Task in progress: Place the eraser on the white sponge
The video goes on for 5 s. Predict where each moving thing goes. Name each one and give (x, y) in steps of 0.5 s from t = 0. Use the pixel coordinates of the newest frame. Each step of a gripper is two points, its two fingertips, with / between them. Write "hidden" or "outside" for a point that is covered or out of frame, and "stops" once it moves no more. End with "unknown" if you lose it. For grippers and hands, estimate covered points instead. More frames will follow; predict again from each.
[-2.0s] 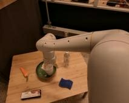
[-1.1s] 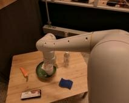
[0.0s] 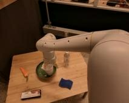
robot's right gripper: (45, 68)/(57, 67) (45, 68)/(57, 67) (33, 69)/(46, 64) (27, 72)/(40, 65) (23, 76)/(35, 68) (16, 89)/(28, 77) (19, 93)/(29, 80) (22, 89)/(31, 79) (22, 92)/(31, 82) (21, 95)/(28, 83) (21, 97)/(27, 85)

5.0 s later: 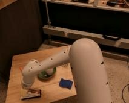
black eraser with white and red label: (31, 95) (31, 95) (31, 95) (31, 95) (31, 95) (32, 94) (33, 92) (37, 82) (52, 77) (63, 76) (65, 79)
robot's right gripper: (21, 97)/(27, 85) (22, 99)/(28, 87) (22, 100)/(28, 88) (22, 101)/(28, 89) (23, 100)/(28, 89) (25, 96)/(26, 93) (26, 93)/(27, 92) (29, 82)/(30, 81) (47, 73)/(47, 72) (60, 71)/(61, 70) (61, 76)/(62, 76)

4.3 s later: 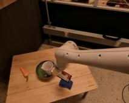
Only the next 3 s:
black eraser with white and red label: (63, 75) (64, 78) (66, 80) (67, 83) stops
robot's right gripper: (56, 71)/(57, 70) (61, 74)/(62, 74) (63, 78)/(64, 78) (63, 79)/(64, 78) (62, 80)/(65, 77) (58, 82)/(66, 74) (57, 81)/(67, 73)

